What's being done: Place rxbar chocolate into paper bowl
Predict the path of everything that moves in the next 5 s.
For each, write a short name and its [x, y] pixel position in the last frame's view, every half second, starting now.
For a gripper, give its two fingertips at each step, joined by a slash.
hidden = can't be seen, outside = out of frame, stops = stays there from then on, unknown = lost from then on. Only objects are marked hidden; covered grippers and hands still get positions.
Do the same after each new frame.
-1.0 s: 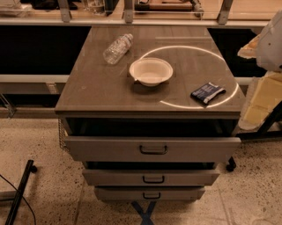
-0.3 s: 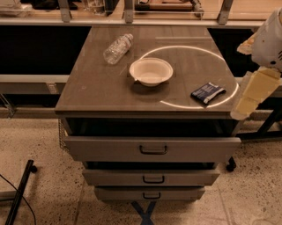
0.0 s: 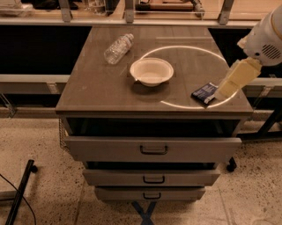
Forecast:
robot gripper with yellow fingers: [219, 97]/[240, 44] [202, 91]/[235, 53] [193, 89]/[229, 58] [192, 91]/[228, 61] [190, 93]/[226, 66] [190, 95]/[225, 71] [193, 97]/[225, 74] [195, 96]/[216, 81] [197, 94]/[204, 88] [197, 94]/[202, 88] [194, 93]/[199, 87]

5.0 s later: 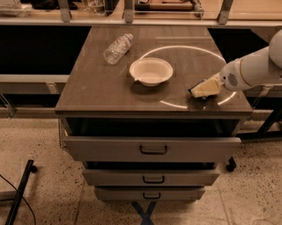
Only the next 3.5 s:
dark rxbar chocolate bar: [204, 89] [194, 78] [179, 64] [163, 55] [151, 54] [157, 66] [159, 71] [159, 71]
white paper bowl: [151, 72] [151, 72] [151, 72] [151, 72] [151, 72] [147, 71] stops
robot gripper with yellow fingers: [194, 93]/[199, 87] [185, 81]/[190, 75] [170, 68]/[174, 63] [154, 59]/[158, 54] [142, 56]/[146, 51] [139, 60]/[154, 48] [138, 62]/[162, 42] [143, 58]/[174, 33]

